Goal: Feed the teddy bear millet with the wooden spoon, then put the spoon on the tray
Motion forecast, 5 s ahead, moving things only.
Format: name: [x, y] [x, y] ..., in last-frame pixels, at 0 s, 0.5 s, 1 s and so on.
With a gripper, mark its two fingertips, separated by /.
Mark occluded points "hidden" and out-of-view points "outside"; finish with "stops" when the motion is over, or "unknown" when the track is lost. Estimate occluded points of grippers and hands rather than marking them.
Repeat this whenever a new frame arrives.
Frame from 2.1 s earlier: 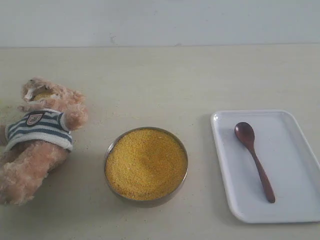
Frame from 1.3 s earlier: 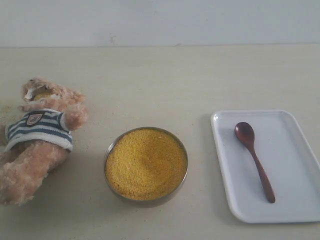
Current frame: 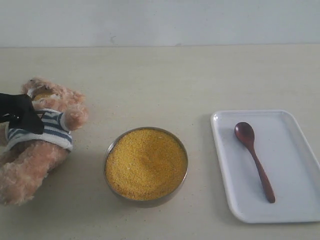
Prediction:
dark wooden spoon: [254, 157] [254, 157] [254, 157] [254, 157] [254, 157] [254, 157] [254, 157] [254, 157] [248, 136] [242, 115] [192, 129]
robot's left gripper: outside/[43, 130] [13, 165]/[60, 157] [28, 161]/[45, 160] [29, 150]/[42, 160] [15, 151]/[24, 169] outside/[5, 171] outside/[4, 170] outside/[4, 170] outside/[4, 170] outside/[4, 170] outside/[5, 167]
robot's right gripper: outside outside outside outside outside outside [307, 101]/[315, 100] [254, 174]/[279, 168] [251, 170]/[265, 167] [257, 132]/[261, 129] [201, 127]/[200, 121]

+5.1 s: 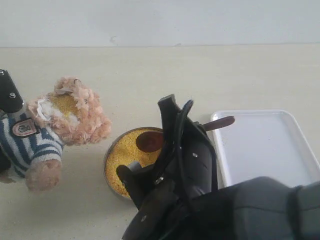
dark wooden spoon: [180, 134] [180, 143] [171, 156] [170, 167] [171, 169] [172, 170] [164, 162] [116, 123] [78, 110] [62, 105] [59, 107]
robot's left gripper: outside/[5, 167] outside/[7, 166] outside/[7, 165] outside/[8, 165] [0, 146]/[9, 165] [0, 146]/[9, 165] [1, 146]/[10, 165] [3, 146]/[12, 164] stops
robot's right gripper: [195, 132]/[193, 127] [196, 138]/[192, 134] [184, 155]/[181, 149] [189, 166]/[188, 160] [201, 169]/[201, 163] [189, 171]/[191, 165] [178, 174]/[181, 169] [121, 136]/[126, 132] [76, 125]/[82, 122] [68, 122]/[74, 120] [72, 122]/[78, 122]

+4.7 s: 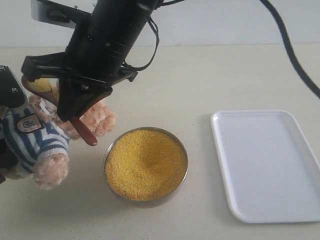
teddy bear in striped sweater: [41, 134] [41, 134] [41, 133] [41, 131] [41, 130] [39, 120] [36, 117] [36, 115] stops
dark wooden spoon: [57, 105] [60, 109] [66, 98] [74, 77] [81, 56] [232, 102] [269, 141] [271, 143] [262, 151] [259, 153] [259, 154]
robot's left gripper: [4, 146]/[13, 164] [4, 146]/[14, 164] [5, 146]/[14, 164] [5, 145]/[14, 163] [5, 144]/[16, 161] [6, 141]/[22, 153] [6, 140]/[24, 149] [7, 136]/[25, 145] stops
robot's right gripper: [63, 116]/[70, 116] [70, 126]/[76, 127] [66, 114]/[71, 116] [66, 118]/[70, 120] [88, 69]/[92, 72] [248, 112]/[253, 111] [270, 157]/[275, 158] [270, 156]/[275, 156] [264, 157]/[282, 156] [280, 137]/[281, 137] outside

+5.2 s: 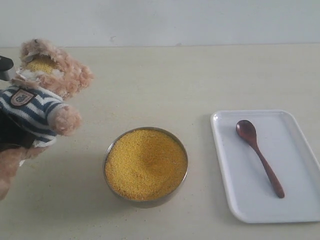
teddy bear in striped sweater: [34, 112] [39, 120] [43, 127] [47, 130] [49, 130] [48, 127] stops
robot's left gripper: [7, 135]/[26, 143] [15, 133]/[35, 138] [35, 144]/[55, 144] [44, 149]/[63, 148] [33, 150]/[74, 149] [23, 128]/[69, 128] [27, 93]/[32, 93] outside/[2, 64] outside outside outside

